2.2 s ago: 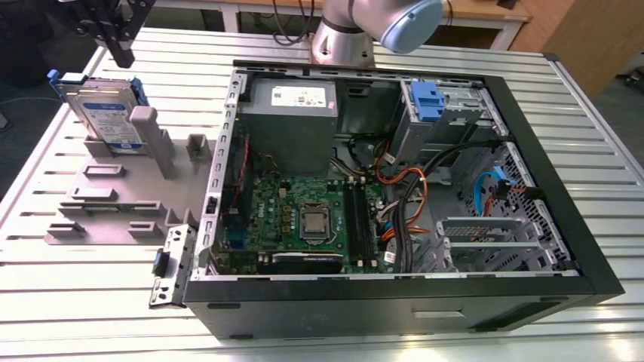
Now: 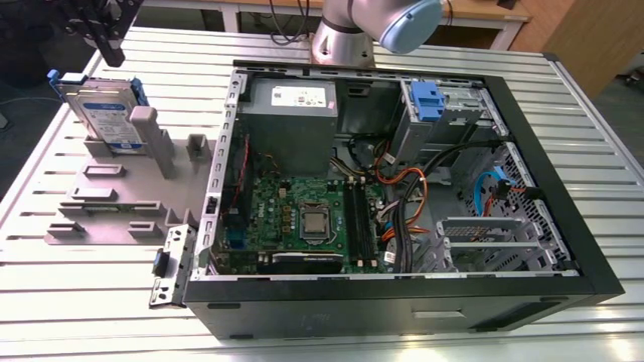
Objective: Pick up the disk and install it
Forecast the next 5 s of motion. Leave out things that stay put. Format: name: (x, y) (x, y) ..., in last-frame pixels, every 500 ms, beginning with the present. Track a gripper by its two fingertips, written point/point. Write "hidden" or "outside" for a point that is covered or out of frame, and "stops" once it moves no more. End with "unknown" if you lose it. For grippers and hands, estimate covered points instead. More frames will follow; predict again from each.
gripper: (121, 65)/(120, 65) (113, 63)/(113, 63) (97, 61)/(97, 61) (89, 57)/(89, 57) (77, 55)/(77, 55) (67, 56)/(67, 56) (62, 56)/(62, 56) stops

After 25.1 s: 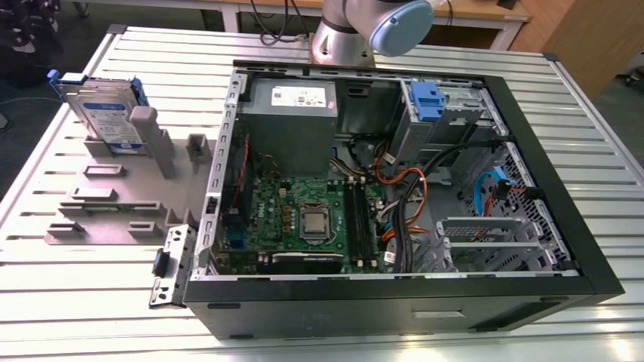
gripper: (58, 55)/(48, 65) (62, 52)/(44, 70) (66, 56)/(46, 77) (70, 61)/(50, 82) (73, 65)/(55, 86) (74, 66)/(56, 87) (74, 66)/(56, 87) (75, 67)/(57, 88) (78, 69)/(60, 90) (82, 73)/(65, 93) (84, 76)/(67, 97)

